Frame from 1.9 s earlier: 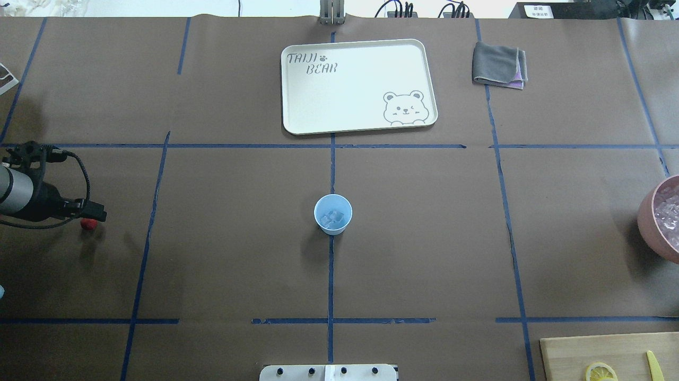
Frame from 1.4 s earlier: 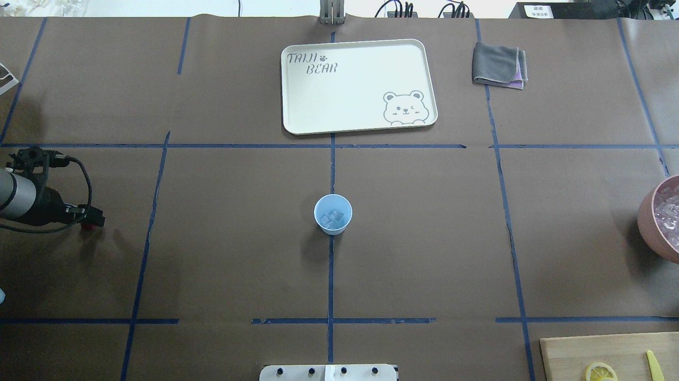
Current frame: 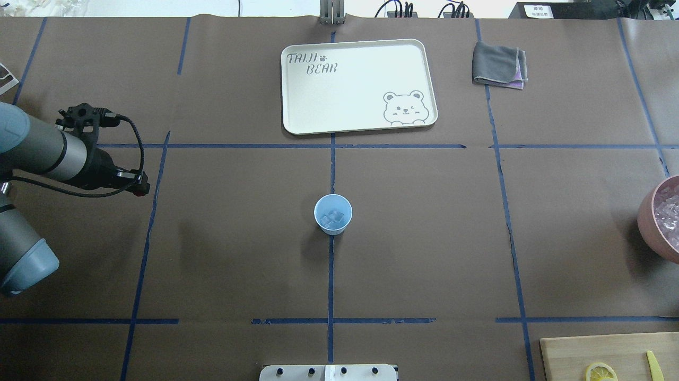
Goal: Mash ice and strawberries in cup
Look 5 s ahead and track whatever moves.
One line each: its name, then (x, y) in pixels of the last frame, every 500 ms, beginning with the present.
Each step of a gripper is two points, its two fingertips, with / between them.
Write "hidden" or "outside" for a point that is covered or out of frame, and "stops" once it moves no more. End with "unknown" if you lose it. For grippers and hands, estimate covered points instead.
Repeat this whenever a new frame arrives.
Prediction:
red strawberry: (140, 190) (203, 173) (273, 191) (318, 206) (327, 209) (335, 212) stops
robot's left gripper: (138, 188)/(150, 189) (195, 171)/(209, 171) (275, 191)/(289, 190) (313, 206)/(327, 205) (328, 204)/(343, 202) (323, 204)/(350, 200) (293, 208)/(337, 203) (164, 180)/(210, 186) (19, 157)/(63, 171) outside outside

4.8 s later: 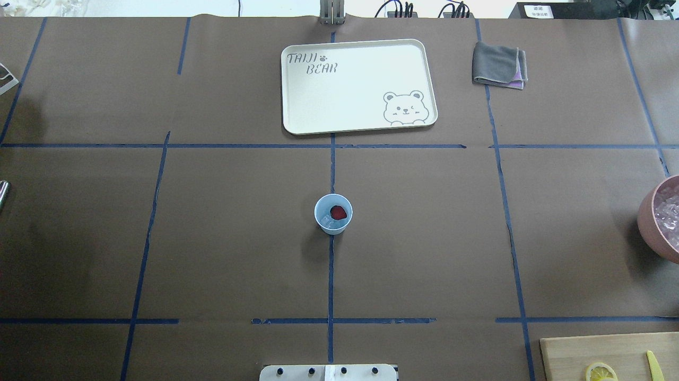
steel muddler with black tip: (1, 197) (1, 197) (1, 197) (1, 197) (1, 197) (1, 197) (1, 197) (9, 193) (41, 174) (109, 126) (213, 110)
robot's left gripper: outside outside outside outside/(6, 201) outside/(13, 207) outside/(12, 209) outside/(12, 209) (4, 199)/(15, 201) (48, 149)/(57, 154) (107, 100)/(113, 108) (228, 82)/(231, 94)

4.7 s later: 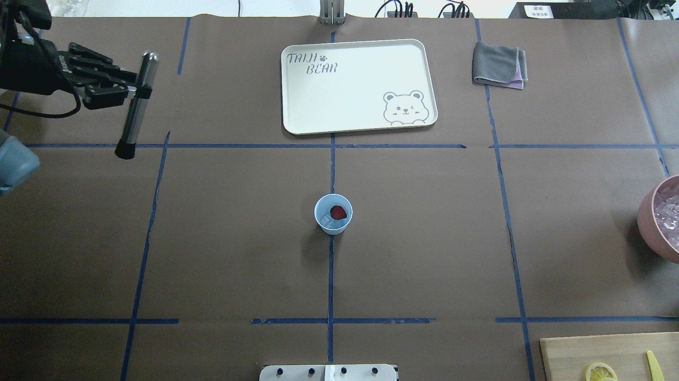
steel muddler with black tip: (137, 106) (269, 123) (338, 173) (344, 183) (335, 183) (328, 184) (326, 189) (327, 193) (330, 193) (331, 178) (311, 172)
robot's left gripper: (150, 84)/(155, 94) (280, 100)/(284, 113) (355, 161)/(361, 174) (347, 153)/(354, 166) (328, 153)/(334, 165) (331, 167)/(337, 179) (329, 171)/(335, 183) (328, 181)/(334, 192) (331, 179)/(337, 190) (336, 157)/(343, 169) (342, 146)/(350, 159)

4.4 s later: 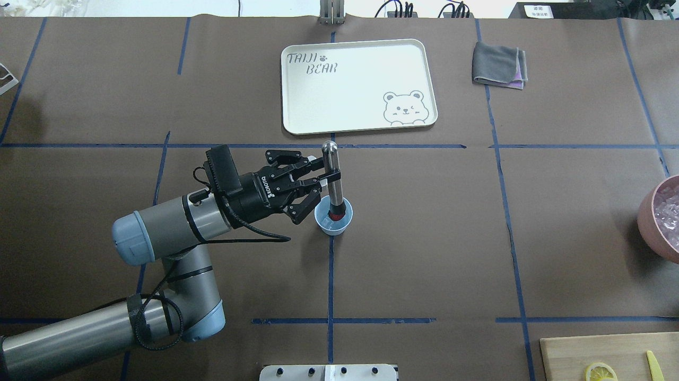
steel muddler with black tip: (334, 179) (314, 173) (293, 167) (255, 159) (159, 148) (61, 139) (1, 128) hidden hidden hidden hidden
robot's left gripper: (335, 160)/(341, 172) (342, 146)/(349, 159) (334, 142)/(344, 156) (270, 138)/(279, 150) (178, 122)/(188, 130) (59, 118)/(72, 126) outside outside outside outside outside/(2, 204)

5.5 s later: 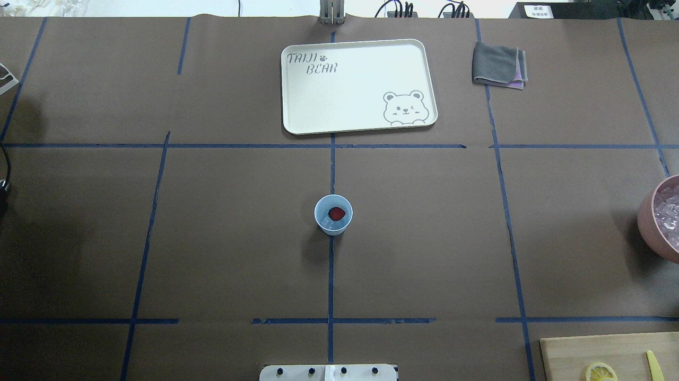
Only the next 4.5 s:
robot's left gripper: outside/(6, 208) outside/(15, 206) outside/(26, 203) outside/(15, 192) outside outside outside outside outside outside

